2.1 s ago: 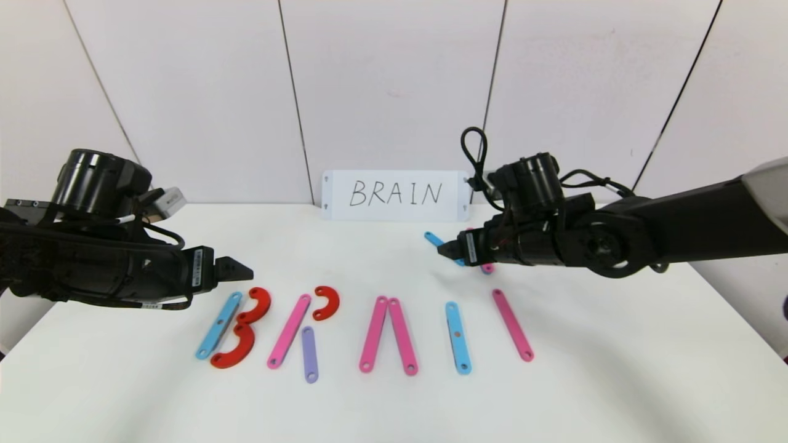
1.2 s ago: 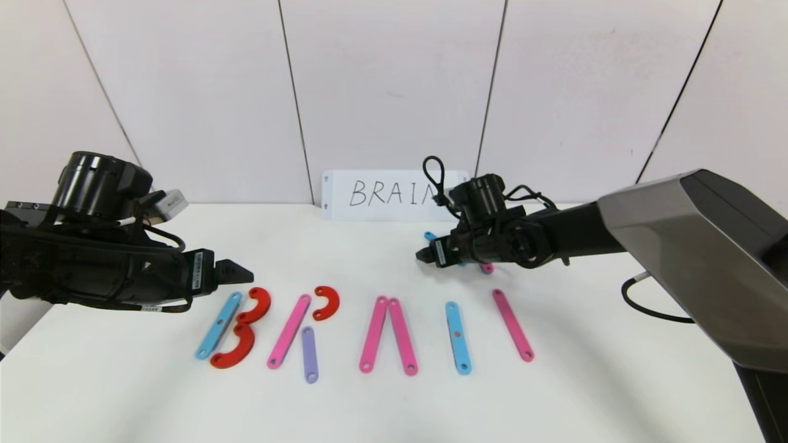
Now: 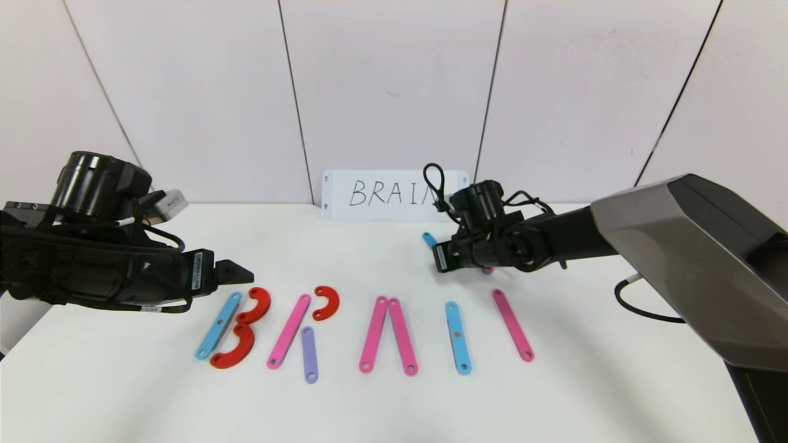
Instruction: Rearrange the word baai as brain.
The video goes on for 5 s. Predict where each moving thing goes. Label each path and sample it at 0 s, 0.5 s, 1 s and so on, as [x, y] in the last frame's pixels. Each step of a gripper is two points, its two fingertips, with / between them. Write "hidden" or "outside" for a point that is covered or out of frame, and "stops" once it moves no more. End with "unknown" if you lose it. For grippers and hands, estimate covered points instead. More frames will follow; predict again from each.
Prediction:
blue plastic stick: [443, 250] [478, 267] [513, 284] [541, 300] [544, 313] [540, 318] stops
robot's right gripper: [444, 253]/[449, 251] [473, 240]/[479, 238] [532, 280]/[538, 279] [548, 306]/[553, 303] [551, 316]/[556, 313] [548, 322]/[553, 319] [546, 324]/[555, 319] [536, 323]/[571, 305] [511, 294]/[556, 278] [478, 249]/[522, 239] [463, 249]/[503, 241]

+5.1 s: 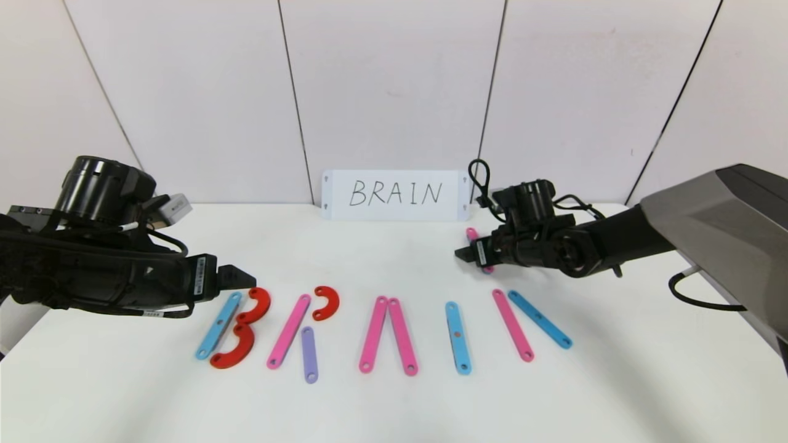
pink plastic stick: [479, 250] [479, 250] [483, 251] [517, 250] [539, 274] [559, 298] [561, 303] [563, 311] stops
robot's right gripper: [462, 251]/[502, 242] [472, 252]/[490, 248] [480, 249]/[486, 248] [516, 248]/[523, 247] [547, 278]/[555, 278] [557, 296]/[565, 296] [558, 301]/[566, 301] [560, 308]/[569, 309] [559, 308]/[572, 309] [546, 302]/[594, 307] [545, 289]/[601, 293]

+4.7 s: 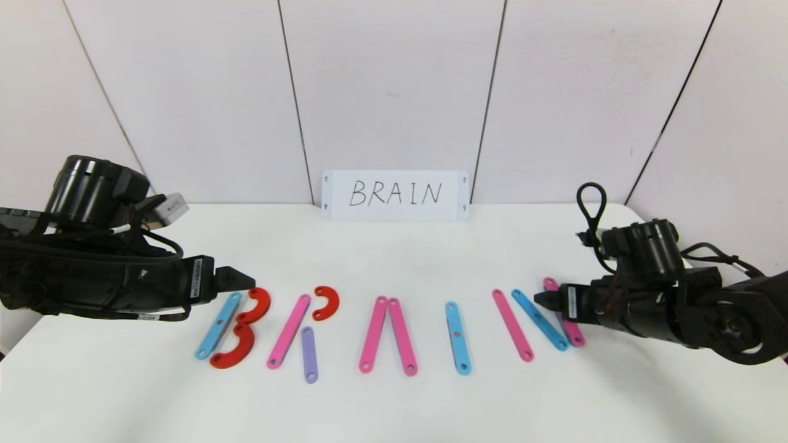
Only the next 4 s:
robot's left gripper: [190, 295]/[248, 285] [173, 281]/[234, 273] [110, 282]/[179, 287] outside/[62, 385] outside outside outside outside outside
robot's right gripper: [543, 297]/[599, 302] [555, 275]/[613, 277] [641, 272]/[713, 273] outside outside outside outside outside outside

